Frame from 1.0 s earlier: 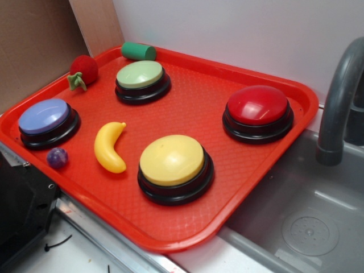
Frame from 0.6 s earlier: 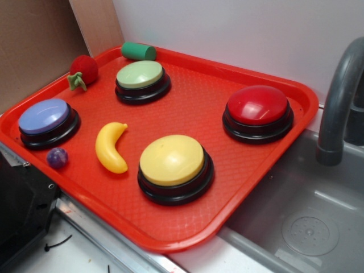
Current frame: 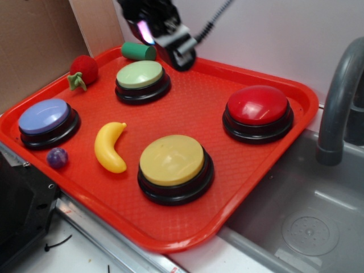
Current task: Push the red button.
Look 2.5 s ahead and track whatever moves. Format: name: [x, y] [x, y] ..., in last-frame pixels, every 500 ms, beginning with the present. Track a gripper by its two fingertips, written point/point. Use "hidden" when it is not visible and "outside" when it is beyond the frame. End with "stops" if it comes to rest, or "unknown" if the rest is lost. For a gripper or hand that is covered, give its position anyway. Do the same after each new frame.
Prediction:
robot's right gripper: [158, 44]/[184, 61] [211, 72]/[240, 91] [232, 90]/[257, 113] [228, 90]/[247, 117] [202, 55]/[220, 79] [186, 33]/[206, 55]

